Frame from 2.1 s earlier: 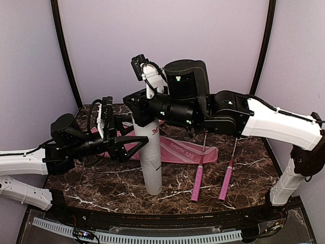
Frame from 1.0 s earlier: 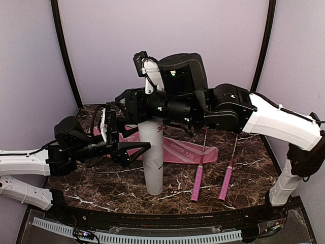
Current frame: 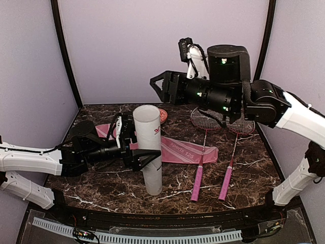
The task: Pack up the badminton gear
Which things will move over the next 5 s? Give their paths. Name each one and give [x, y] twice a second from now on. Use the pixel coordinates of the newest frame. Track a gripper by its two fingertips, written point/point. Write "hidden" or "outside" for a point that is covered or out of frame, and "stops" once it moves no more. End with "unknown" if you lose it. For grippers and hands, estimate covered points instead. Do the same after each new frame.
white shuttlecock tube: [150, 149] [150, 149] [150, 149] [147, 146] [127, 135] [90, 122] [63, 116] stops
robot's left gripper: [154, 132]/[160, 153] [154, 132]/[160, 153] [154, 133]/[160, 151] [152, 132]/[159, 147] [124, 117]/[135, 128] [83, 106]/[95, 110] [54, 103]/[66, 103] [53, 105]/[68, 104] [50, 106]/[67, 104] [49, 111]/[64, 106] [62, 128]/[74, 122]
robot's right gripper: [150, 82]/[168, 83] [159, 115]/[174, 115] [161, 112]/[176, 112] [196, 123]/[210, 127] [195, 132]/[208, 136] [193, 135]/[206, 139] [192, 136]/[205, 140] [190, 136]/[203, 140] [187, 137]/[201, 140] [182, 136]/[194, 137] [179, 147]/[189, 144]

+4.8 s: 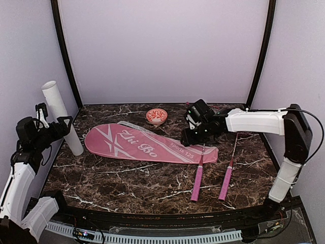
pink racket bag: [143, 145] [143, 145] [143, 145] [143, 145] [142, 146] [142, 146] [142, 146] [142, 146] [143, 150] [143, 154] [144, 156]
pink-handled badminton racket: [203, 154] [203, 154] [203, 154] [200, 157] [196, 162] [196, 163] [196, 163] [196, 163] [195, 168] [192, 173] [189, 177]
robot's left gripper: [59, 124]/[72, 118] [65, 131]/[77, 125] [66, 131]/[77, 126] [68, 131]/[79, 126] [75, 132]/[86, 129] [78, 134]/[89, 133] [93, 140]/[104, 140] [111, 150]/[122, 150] [121, 161]/[133, 160] [125, 167]/[138, 165] [124, 162]/[138, 162]
robot's right gripper: [181, 142]/[192, 141] [177, 156]/[184, 153] [180, 163]/[186, 158] [181, 161]/[182, 161] [169, 165]/[169, 165] [150, 172]/[156, 171] [175, 147]/[187, 145] [177, 153]/[188, 150] [176, 157]/[185, 154] [176, 165]/[185, 164] [173, 163]/[185, 163]

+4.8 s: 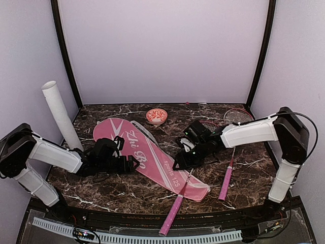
robot's left gripper: [125, 164]/[139, 163] [122, 159]/[136, 158] [121, 161]/[134, 159] [121, 163]/[134, 161] [121, 163]/[135, 161] [123, 163]/[137, 160] [126, 170]/[137, 164] [133, 168]/[142, 161] [136, 166]/[138, 165] [136, 167]/[136, 167] [133, 168]/[133, 167]
robot's right gripper: [173, 169]/[183, 168] [176, 172]/[189, 174] [176, 186]/[189, 190] [172, 192]/[184, 195] [183, 191]/[188, 193] [203, 182]/[204, 182] [213, 171]/[213, 171] [211, 171]/[212, 171] [193, 183]/[202, 185] [182, 187]/[194, 190] [186, 190]/[194, 191]

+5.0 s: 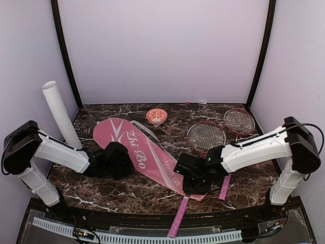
pink racket bag: [143, 156] [144, 155] [145, 155] [146, 155] [148, 156] [148, 156] [148, 158] [143, 166] [136, 174] [133, 176] [133, 176]
pink-handled badminton racket: [193, 178] [197, 178] [201, 177] [209, 169] [215, 160] [212, 158] [211, 158] [211, 159] [210, 160] stops
robot's left gripper: [132, 168]/[133, 168] [129, 168]/[129, 168] [129, 168]/[129, 168] [130, 160]/[136, 159] [151, 151]/[163, 149] [158, 152]/[171, 148] [160, 155]/[164, 155] [155, 166]/[155, 166] [144, 175]/[144, 175] [147, 156]/[153, 159] [149, 159]/[156, 162]
robot's right gripper: [187, 190]/[195, 191] [197, 189]/[203, 190] [200, 187]/[202, 187] [215, 172]/[217, 173] [216, 168]/[217, 168] [212, 166]/[214, 166] [212, 167]/[214, 167] [212, 167]/[213, 168] [210, 168]/[211, 169] stops

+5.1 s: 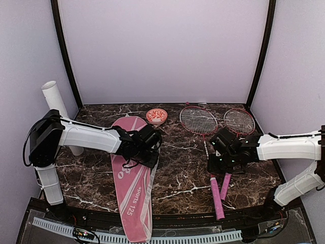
pink-handled badminton racket: [208, 161] [207, 161] [207, 161] [207, 162] [207, 162] [207, 162] [207, 164] [213, 165] [212, 178] [206, 182] [193, 186]
robot's left gripper: [149, 159]/[156, 162] [152, 163]/[158, 165] [155, 164]/[155, 164] [135, 162]/[135, 162] [121, 164]/[129, 164] [135, 160]/[142, 161] [138, 173]/[146, 175] [141, 177]/[143, 178] [138, 172]/[138, 172] [133, 166]/[133, 166] [134, 164]/[134, 164]
robot's right gripper: [209, 169]/[210, 169] [208, 169]/[209, 169] [207, 169]/[209, 169] [207, 169]/[209, 169] [207, 170]/[208, 170] [207, 170]/[209, 170] [208, 171]/[209, 171] [212, 172]/[213, 172] [218, 190]/[219, 190] [218, 198]/[219, 197] [210, 204]/[211, 203]

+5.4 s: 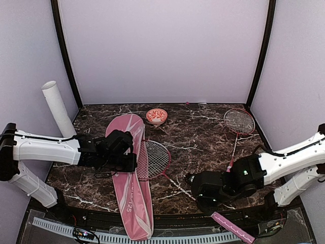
pink racket bag: [131, 174] [132, 176] [133, 177] [132, 178] [132, 179] [136, 181] [137, 182] [135, 181] stops
pink-handled badminton racket: [182, 190] [166, 187] [153, 182] [150, 181] [147, 180] [153, 180] [150, 182] [147, 181] [145, 179] stops
robot's left gripper: [135, 165]/[136, 165] [139, 165]/[139, 165] [141, 165]/[141, 165] [138, 169]/[139, 169] [138, 171]/[138, 171] [147, 174]/[147, 174] [150, 177]/[150, 177] [145, 175]/[145, 175] [143, 172]/[144, 172] stops
robot's right gripper: [199, 206]/[200, 205] [175, 200]/[176, 199] [158, 193]/[160, 192] [153, 192]/[154, 191] [151, 190]/[153, 189] [160, 193]/[162, 192] [155, 193]/[157, 192] [150, 194]/[162, 190] [167, 219]/[176, 216] [169, 226]/[177, 223] [170, 226]/[174, 225]

